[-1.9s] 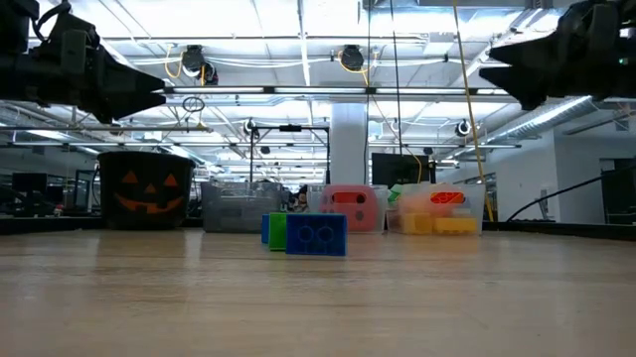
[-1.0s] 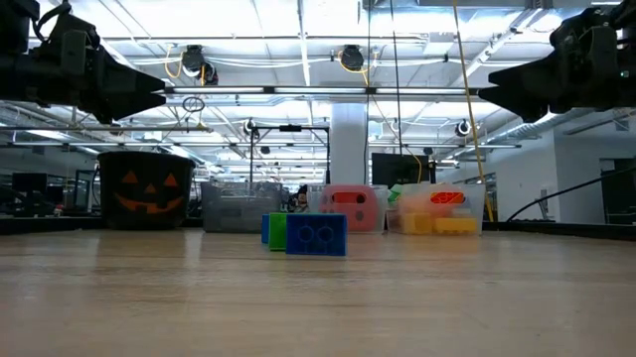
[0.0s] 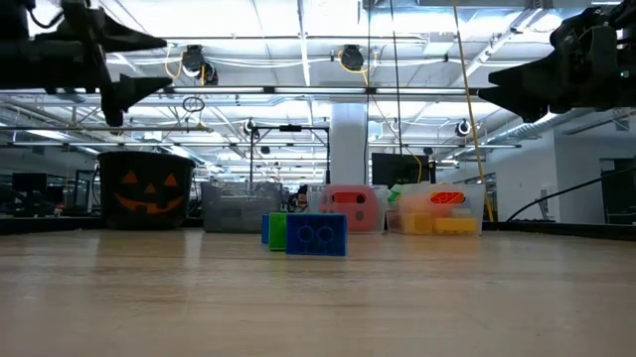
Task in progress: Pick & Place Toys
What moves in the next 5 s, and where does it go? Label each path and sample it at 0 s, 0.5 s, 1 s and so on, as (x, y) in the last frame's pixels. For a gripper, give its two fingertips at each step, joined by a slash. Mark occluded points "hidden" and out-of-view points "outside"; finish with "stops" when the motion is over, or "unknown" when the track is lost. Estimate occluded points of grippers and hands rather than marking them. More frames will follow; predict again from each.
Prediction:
light blue toy block: (284, 229) (284, 229) (284, 229) (285, 229) (290, 229) (303, 215) (320, 135) (328, 120) (335, 105) (339, 94) (337, 97)
robot's left gripper: (173, 77)/(166, 41) (190, 90)/(175, 49) (251, 141)/(242, 125) (300, 191)/(292, 213) (293, 220)/(293, 236) (296, 216)/(296, 221) (315, 139)/(320, 134) (317, 137)/(321, 131) (332, 106)/(335, 99) (335, 98)/(337, 90) (333, 104)/(334, 96)
robot's right gripper: (493, 97)/(485, 110) (493, 97)/(485, 110) (493, 97)/(485, 110) (493, 97)/(484, 110) (493, 97)/(484, 110) (493, 97)/(484, 110) (493, 67)/(484, 90) (491, 57)/(481, 86) (463, 87)/(454, 110) (372, 82)/(372, 111) (345, 85)/(345, 107)

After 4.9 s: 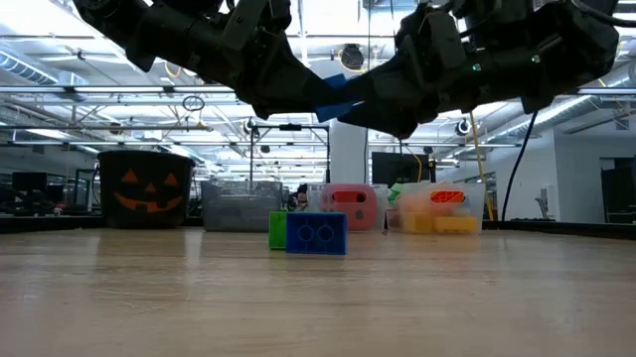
light blue toy block: (338, 96) (336, 100) (366, 100) (410, 131) (434, 174) (423, 182) (424, 187) (425, 191) stops
robot's left gripper: (333, 103)/(335, 95) (332, 106)/(334, 97) (331, 109)/(335, 100) (334, 103)/(338, 93) (334, 105)/(338, 95) (335, 104)/(339, 95) (308, 153)/(305, 148) (278, 183)/(270, 183) (285, 205)/(283, 209) (288, 206)/(279, 203) (291, 207)/(296, 197)
robot's right gripper: (345, 86)/(345, 111) (345, 94)/(345, 101) (362, 93)/(362, 100) (415, 127)/(418, 129) (441, 172)/(447, 173) (423, 172)/(436, 177) (398, 96)/(406, 114) (417, 43)/(407, 69) (418, 49)/(409, 73) stops

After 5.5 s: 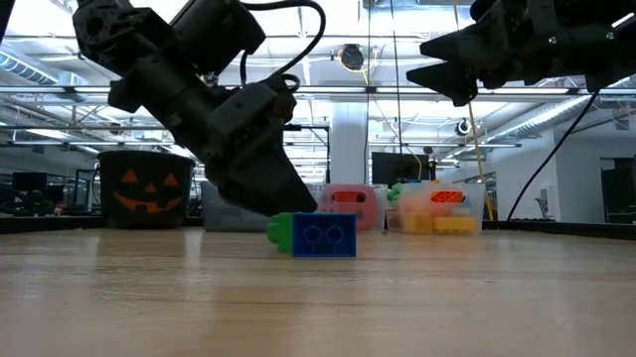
green toy block: (294, 232) (285, 231) (280, 230) (281, 229) (297, 213) (323, 187) (340, 168) (343, 163) (374, 146) (405, 145) (428, 167)
robot's left gripper: (296, 225)/(306, 214) (277, 199)/(290, 191) (270, 231)/(284, 222) (278, 231)/(277, 241) (287, 225)/(286, 232) (329, 175)/(333, 176) (329, 174)/(334, 175) (335, 166)/(339, 165) (335, 163)/(343, 159) (336, 149)/(344, 142) (336, 149)/(345, 142)
robot's right gripper: (418, 49)/(409, 74) (419, 52)/(410, 77) (418, 52)/(410, 76) (419, 54)/(410, 78) (420, 58)/(411, 81) (410, 134)/(400, 146) (357, 147)/(349, 162) (354, 155)/(350, 162) (374, 149)/(370, 155) (408, 131)/(412, 132) (449, 160)/(459, 157)

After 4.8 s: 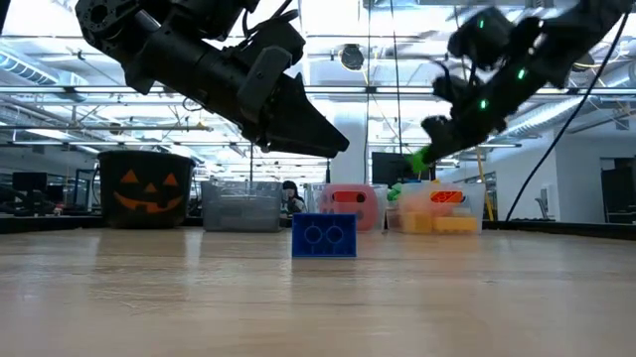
green toy block: (424, 159) (433, 179) (412, 189) (406, 190) stops
dark blue toy block: (324, 235) (324, 235) (324, 235) (324, 235) (324, 235) (324, 235) (338, 196) (345, 107) (342, 109) (355, 105) (396, 122)
robot's left gripper: (336, 149)/(345, 142) (336, 149)/(345, 142) (336, 149)/(345, 142) (306, 189)/(292, 178) (298, 208)/(290, 216) (320, 235)/(320, 247) (328, 209)/(329, 210) (341, 105)/(342, 102) (335, 118)/(337, 115) (335, 119)/(338, 114) (336, 111)/(342, 101)
robot's right gripper: (432, 155)/(441, 152) (445, 181)/(455, 180) (422, 163)/(442, 165) (408, 105)/(418, 118) (408, 97)/(415, 109) (408, 87)/(413, 102) (449, 94)/(432, 118) (406, 102)/(395, 127) (350, 98)/(349, 120) (355, 108)/(354, 111) (397, 105)/(397, 105)

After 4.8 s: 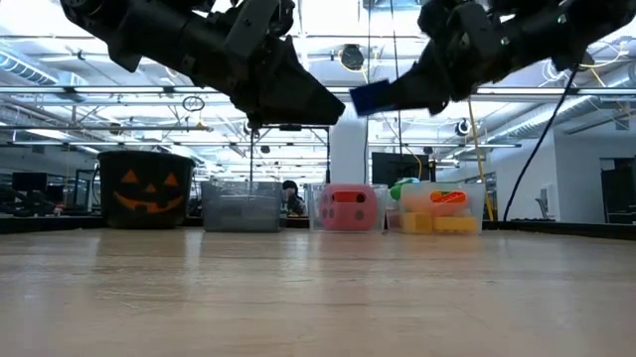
dark blue toy block: (374, 98) (430, 158) (448, 185) stops
robot's left gripper: (336, 114)/(341, 104) (336, 111)/(342, 100) (336, 113)/(341, 103) (274, 50)/(271, 38) (167, 21)/(157, 5) (165, 96)/(160, 88) (154, 97)/(149, 88) (155, 109)/(149, 100) stops
robot's right gripper: (380, 98)/(380, 99) (439, 149)/(439, 149) (454, 178)/(456, 178) (437, 115)/(442, 129) outside outside (486, 63)/(475, 84) (484, 111)/(481, 119) (497, 104)/(487, 114) stops

